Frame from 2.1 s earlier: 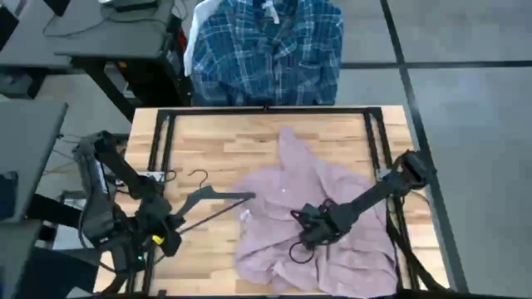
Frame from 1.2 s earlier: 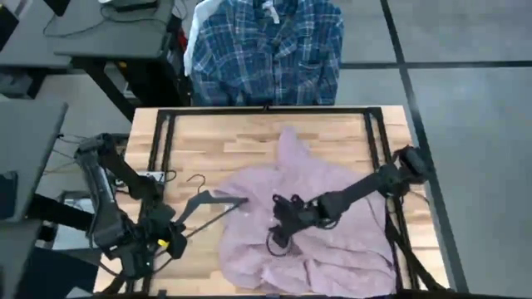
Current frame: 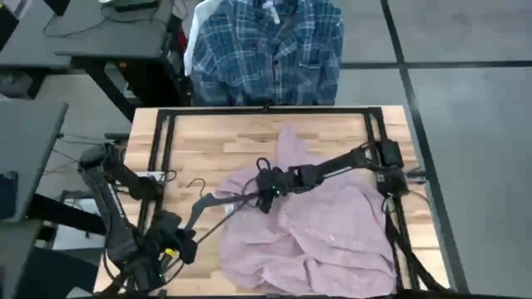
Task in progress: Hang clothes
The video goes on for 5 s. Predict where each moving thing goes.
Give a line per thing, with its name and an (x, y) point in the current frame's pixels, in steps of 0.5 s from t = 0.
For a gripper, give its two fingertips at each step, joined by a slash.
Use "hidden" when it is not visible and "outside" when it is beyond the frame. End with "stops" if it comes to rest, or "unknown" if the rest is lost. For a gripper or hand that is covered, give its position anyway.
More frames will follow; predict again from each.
dark grey clothes hanger: (208, 213) (211, 215) (223, 212) (235, 208) (249, 201) (260, 192) (263, 193) (261, 190) (264, 191) stops
robot's left gripper: (195, 232)/(195, 233) (199, 237)/(199, 237) (218, 214)/(218, 215) (236, 217)/(236, 217) (249, 205)/(249, 205) (267, 201)/(267, 201) (268, 201)/(270, 202) (262, 202)/(267, 208) (258, 195)/(263, 201) stops
robot's right gripper: (254, 196)/(256, 193) (255, 193)/(255, 193) (261, 186)/(261, 186) (258, 182)/(258, 182) (260, 189)/(260, 189) (261, 192)/(261, 192) (266, 191)/(266, 190) (278, 177)/(280, 168) (278, 165)/(279, 156) (277, 165)/(275, 156) (273, 180)/(269, 170)

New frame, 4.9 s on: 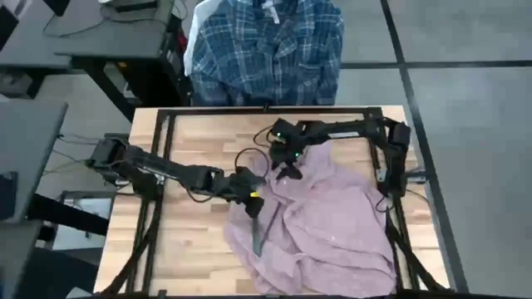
dark grey clothes hanger: (264, 194) (263, 194) (263, 195) (264, 195) (278, 194) (273, 193) (269, 182) (269, 181) (269, 181) (277, 177) (287, 171)
robot's left gripper: (259, 194)/(264, 200) (245, 190)/(252, 195) (249, 194)/(257, 197) (250, 202)/(257, 204) (263, 203)/(270, 204) (257, 198)/(259, 199) (256, 183)/(258, 185) (255, 182)/(257, 184) (257, 182)/(260, 183) (260, 183)/(260, 183) (243, 172)/(248, 176)
robot's right gripper: (275, 178)/(271, 169) (271, 173)/(268, 163) (276, 168)/(275, 159) (278, 168)/(277, 159) (278, 168)/(276, 159) (282, 165)/(281, 156) (284, 161)/(282, 152) (286, 164)/(284, 158) (287, 181)/(284, 174) (285, 181)/(284, 180) (295, 165)/(295, 164)

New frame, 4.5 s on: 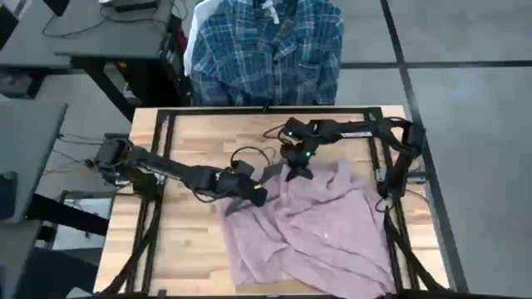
dark grey clothes hanger: (277, 177) (287, 171) (297, 165) (299, 168) (299, 168) (309, 151) (318, 143) (324, 139) stops
pink button-up shirt: (312, 224) (314, 223) (316, 221) (316, 221) (316, 221) (318, 217) (321, 214) (324, 211) stops
robot's left gripper: (260, 183)/(260, 183) (243, 172)/(248, 176) (250, 154)/(253, 160) (266, 164)/(266, 169) (270, 180)/(269, 186) (259, 182)/(259, 182) (259, 180)/(259, 180) (255, 174)/(255, 174) (271, 151)/(272, 152) (303, 155)/(305, 159) (299, 158)/(302, 162)
robot's right gripper: (285, 181)/(284, 180) (295, 165)/(295, 164) (305, 165)/(305, 164) (306, 172)/(305, 171) (306, 172)/(305, 171) (312, 158)/(311, 157) (326, 146)/(326, 145) (335, 140)/(335, 139) stops

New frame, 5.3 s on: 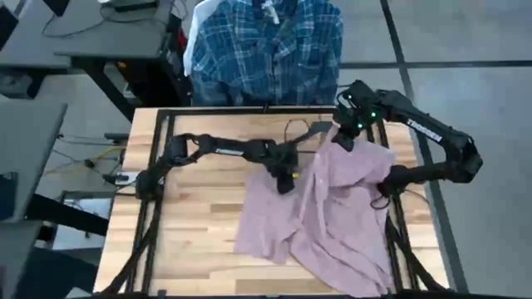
dark grey clothes hanger: (324, 136) (331, 141) (335, 142) (335, 139) (335, 138) (335, 141) (329, 159) (323, 176) (321, 198) (320, 208) (316, 203)
pink button-up shirt: (324, 211) (324, 213) (325, 213) (325, 213) (325, 213) (325, 213) (323, 216) (321, 218) (320, 222) stops
robot's left gripper: (287, 184)/(287, 187) (271, 166)/(271, 166) (271, 156)/(271, 157) (273, 156)/(275, 160) (284, 169)/(286, 173) (257, 167)/(257, 167) (246, 155)/(246, 155) (254, 155)/(254, 155) (255, 159)/(255, 159) (274, 161)/(275, 163) (302, 164)/(301, 169)
robot's right gripper: (333, 139)/(333, 138) (340, 144)/(340, 143) (344, 146)/(344, 145) (342, 143)/(343, 142) (342, 143)/(343, 142) (349, 144)/(350, 144) (351, 149)/(352, 148) (334, 173)/(334, 172) (327, 212)/(327, 211) (333, 219)/(333, 218) (327, 212)/(327, 211)

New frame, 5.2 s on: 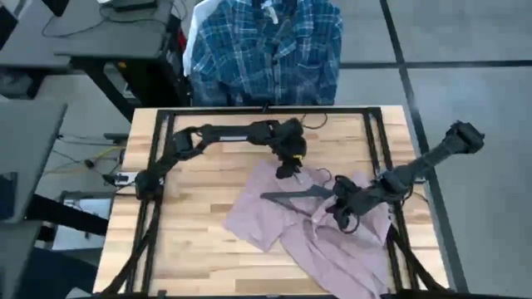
dark grey clothes hanger: (314, 199) (315, 199) (315, 199) (323, 188) (331, 177) (335, 171) (320, 180) (302, 188) (282, 185) (282, 176) (298, 177)
pink button-up shirt: (318, 223) (318, 223) (318, 223) (318, 223) (318, 222) (317, 221) (308, 218) (297, 218) (280, 231) (286, 240) (293, 239)
robot's left gripper: (302, 168)/(300, 174) (301, 169)/(299, 175) (310, 169)/(309, 174) (300, 168)/(300, 168) (274, 158)/(274, 158) (274, 155)/(274, 155) (283, 139)/(283, 139) (296, 142)/(296, 142) (286, 179)/(286, 179) (271, 212)/(270, 216) (238, 205)/(238, 205)
robot's right gripper: (327, 211)/(327, 210) (327, 211)/(327, 210) (327, 212)/(328, 211) (329, 212)/(329, 211) (346, 189)/(347, 188) (348, 187)/(348, 186) (338, 197)/(339, 196) (305, 201)/(305, 200) (287, 197)/(287, 196) (285, 187)/(285, 186) (305, 190)/(305, 189)

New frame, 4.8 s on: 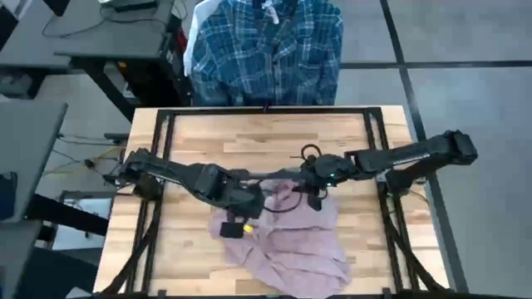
dark grey clothes hanger: (284, 176) (318, 179) (317, 196) (292, 195) (279, 175) (280, 164) (279, 164) (278, 164) (278, 164) (276, 172) (274, 175)
pink button-up shirt: (286, 241) (303, 236) (298, 234) (284, 226) (275, 204) (273, 192) (272, 191) (271, 192) stops
robot's left gripper: (246, 207)/(246, 207) (229, 197)/(229, 197) (228, 184)/(228, 184) (262, 158)/(262, 158) (254, 181)/(254, 182) (243, 201)/(243, 208) (239, 200)/(240, 207) (232, 192)/(233, 199) (223, 139)/(226, 144) (253, 136)/(253, 139) (264, 160)/(263, 163)
robot's right gripper: (292, 190)/(292, 189) (324, 191)/(324, 190) (330, 211)/(329, 210) (303, 215)/(303, 214) (286, 181)/(286, 181) (284, 170)/(285, 169) (284, 171)/(285, 170) (284, 172)/(285, 171) (285, 172)/(285, 171) (285, 178)/(285, 177) (285, 181)/(286, 180)

